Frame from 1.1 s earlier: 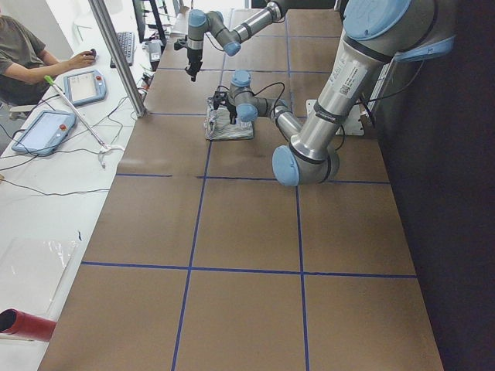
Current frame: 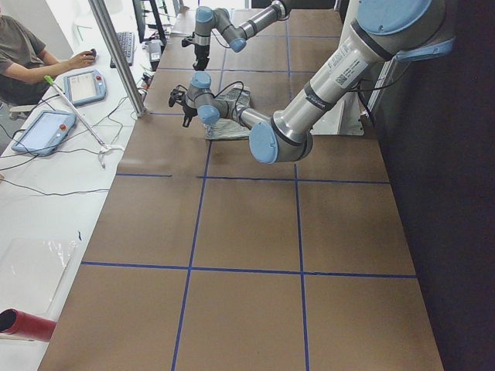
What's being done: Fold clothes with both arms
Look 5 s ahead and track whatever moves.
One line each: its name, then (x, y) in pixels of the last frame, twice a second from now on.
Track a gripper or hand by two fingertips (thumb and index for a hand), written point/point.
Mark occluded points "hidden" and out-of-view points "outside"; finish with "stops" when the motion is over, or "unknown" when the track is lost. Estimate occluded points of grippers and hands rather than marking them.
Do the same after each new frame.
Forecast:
black computer mouse: (92, 53) (88, 53) (84, 52) (82, 53) (85, 56) (88, 60) stops
hand on the left: (90, 58)/(93, 53) (87, 57)/(88, 51) (85, 55)/(83, 50) (84, 55)/(80, 50) (87, 58)/(88, 55) (90, 61)/(95, 59) (88, 62)/(94, 58) (84, 61)/(89, 56) (71, 59)/(75, 56) (65, 60)/(69, 58) (65, 62)/(69, 59)
robot's left gripper: (186, 127)/(186, 127) (181, 135)/(181, 135) (187, 154)/(187, 154) (186, 196)/(187, 196) (194, 223)/(196, 220) (209, 250)/(215, 228) (222, 262)/(225, 234) (226, 266)/(228, 238) (226, 256)/(229, 229) (235, 259)/(237, 231) (238, 262)/(240, 234)
robot's right gripper: (200, 79)/(200, 79) (205, 71)/(205, 71) (213, 43)/(213, 43) (225, 23)/(225, 23) (234, 15)/(234, 14) (240, 14)/(240, 9) (245, 13)/(244, 7) (247, 10)/(245, 3) stops

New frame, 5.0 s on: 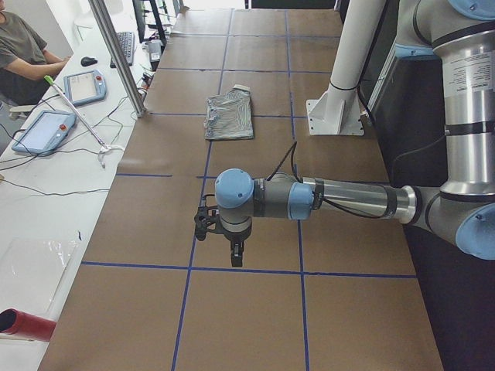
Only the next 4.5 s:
robot's left gripper: (238, 262)/(240, 234) (236, 260)/(238, 233) (235, 259)/(237, 231) (233, 266)/(236, 238) (232, 274)/(235, 246) (240, 275)/(241, 248) (241, 279)/(245, 251) (243, 274)/(247, 246) stops

